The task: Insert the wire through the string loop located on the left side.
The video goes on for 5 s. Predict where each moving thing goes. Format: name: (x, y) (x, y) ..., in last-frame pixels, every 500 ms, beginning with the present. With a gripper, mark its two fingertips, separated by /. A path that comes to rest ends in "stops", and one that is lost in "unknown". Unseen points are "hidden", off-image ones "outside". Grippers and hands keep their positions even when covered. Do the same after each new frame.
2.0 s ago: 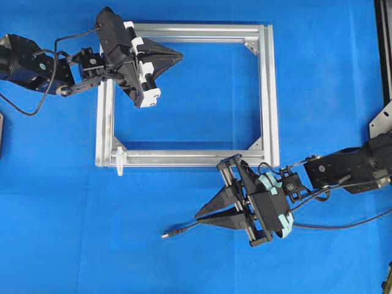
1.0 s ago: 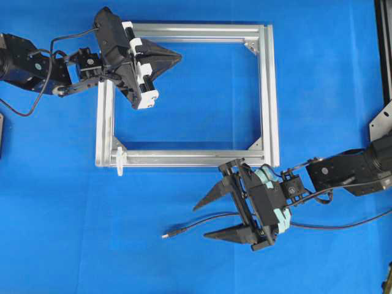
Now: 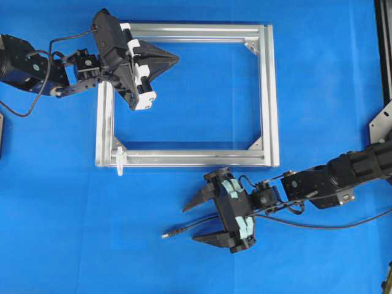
black wire with plug: (277, 221) (277, 221) (277, 220) (276, 219) (275, 217) (275, 216) (275, 215) (274, 206) (272, 186) (268, 181) (259, 187)
robot's right gripper: (196, 246)/(185, 206) (191, 234)/(187, 219) (193, 226)/(193, 226) (192, 226)/(192, 226) (192, 221)/(192, 220) (192, 221)/(192, 220) (192, 221)/(192, 220) (188, 208)/(188, 207) (186, 161)/(186, 161) (184, 161)/(184, 160) (163, 162)/(163, 162)

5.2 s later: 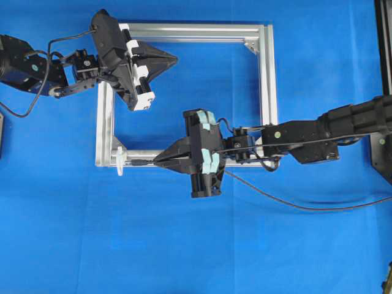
black wire with plug: (255, 189) (255, 190) (255, 190) (255, 190) (254, 190) (251, 191) (249, 191) (245, 192) (242, 193) stops
robot's left gripper: (176, 59)/(177, 61) (176, 59)/(177, 62) (176, 59)/(177, 62) (176, 59)/(177, 61) (176, 59)/(177, 62) (176, 59)/(177, 62) (177, 61)/(178, 63) (178, 63)/(178, 66) (177, 64)/(178, 66) (155, 69)/(156, 71) (102, 76)/(103, 79)
robot's right gripper: (157, 163)/(157, 162) (157, 163)/(157, 163) (157, 163)/(157, 163) (158, 163)/(158, 163) (157, 163)/(157, 163) (158, 163)/(158, 163) (145, 163)/(145, 163) (126, 161)/(126, 161) stops

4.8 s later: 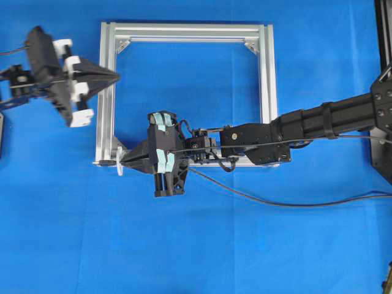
robot's left gripper: (121, 76)/(122, 78) (95, 81)/(96, 83) (96, 130)/(96, 133) (89, 148)/(89, 152) (93, 130)/(85, 173) (99, 135)/(92, 177) (112, 143)/(106, 183) (111, 143)/(106, 182) (112, 159)/(112, 166) stops
robot's right gripper: (125, 161)/(125, 161) (124, 161)/(124, 160) (124, 161)/(124, 160) (123, 161)/(123, 160) (123, 161)/(123, 160) (123, 161)/(123, 160) (123, 161)/(123, 160) (123, 161)/(123, 160) (123, 161)/(123, 160) (123, 161)/(123, 159) (125, 182)/(126, 140)

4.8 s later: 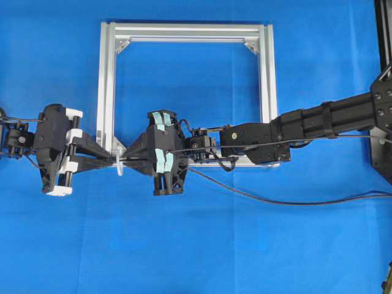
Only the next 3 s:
black wire with plug: (239, 192) (234, 191) (222, 194) (215, 197) (221, 198) (225, 192) (225, 191)
robot's left gripper: (111, 159)/(111, 165) (108, 158)/(107, 164) (72, 155)/(71, 161) (58, 154)/(56, 160) (57, 150)/(55, 166) (58, 143)/(53, 174) (60, 137)/(52, 171)
robot's right gripper: (123, 172)/(124, 149) (127, 182)/(129, 140) (128, 183)/(129, 140) (128, 183)/(129, 141) (128, 183)/(129, 141) (127, 183)/(128, 140) (123, 178)/(122, 130)

